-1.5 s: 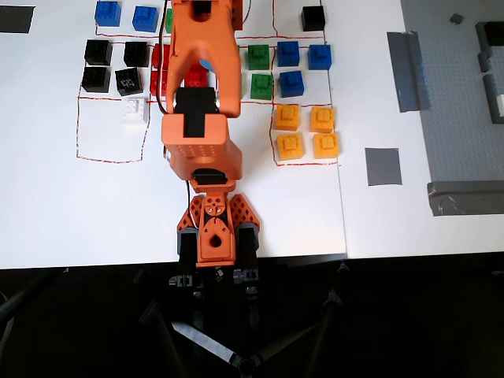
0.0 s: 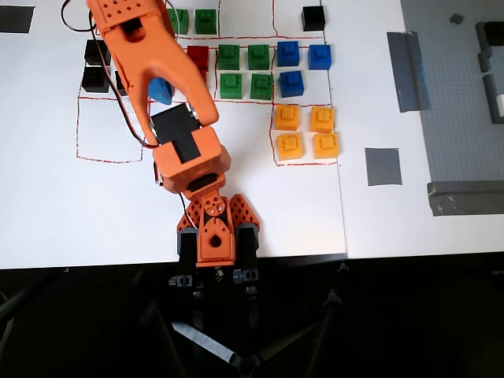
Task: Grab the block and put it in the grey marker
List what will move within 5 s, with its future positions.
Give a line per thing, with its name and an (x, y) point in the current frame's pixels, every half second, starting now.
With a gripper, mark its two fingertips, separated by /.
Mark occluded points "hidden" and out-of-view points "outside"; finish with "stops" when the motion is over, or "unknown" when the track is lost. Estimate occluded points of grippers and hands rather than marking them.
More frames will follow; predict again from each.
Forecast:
robot gripper: (140, 91)/(167, 85) (110, 111)/(139, 92) (108, 121)/(137, 98) (114, 123)/(142, 100) (119, 123)/(144, 101) (124, 119)/(144, 104) (124, 116)/(142, 104) (126, 111)/(143, 99) (148, 95)/(168, 86) (265, 95)/(283, 105) (349, 123)/(358, 142)

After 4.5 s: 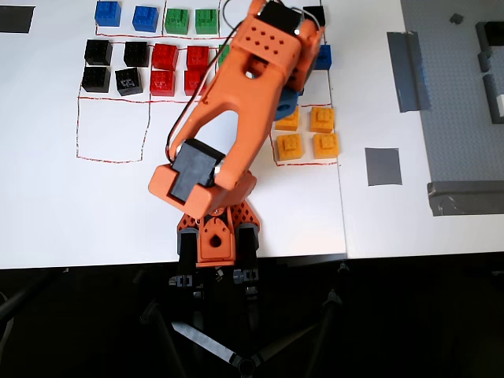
robot gripper: (265, 95)/(283, 105) (349, 123)/(358, 142) (390, 147)/(395, 167) (398, 154)/(402, 174) (396, 150)/(402, 180) (389, 133)/(400, 162) (319, 96)/(340, 118) (245, 74)/(271, 84) (196, 79)/(221, 82) (186, 79)/(211, 81) (185, 77)/(209, 78)

